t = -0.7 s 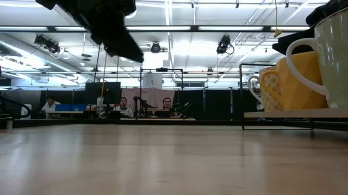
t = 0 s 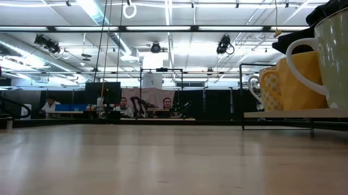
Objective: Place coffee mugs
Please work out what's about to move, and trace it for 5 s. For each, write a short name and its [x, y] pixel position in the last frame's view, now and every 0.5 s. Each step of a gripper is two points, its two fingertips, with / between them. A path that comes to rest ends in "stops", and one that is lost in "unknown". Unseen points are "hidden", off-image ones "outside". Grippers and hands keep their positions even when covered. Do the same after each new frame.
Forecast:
robot's left gripper: outside outside [89, 6]/outside [83, 25]/[73, 16] [76, 22]/[61, 13] [82, 25]/[70, 18] [87, 32]/[78, 27] [89, 42]/[79, 37] [89, 48]/[80, 44] [92, 44]/[83, 39] [92, 43]/[83, 38]

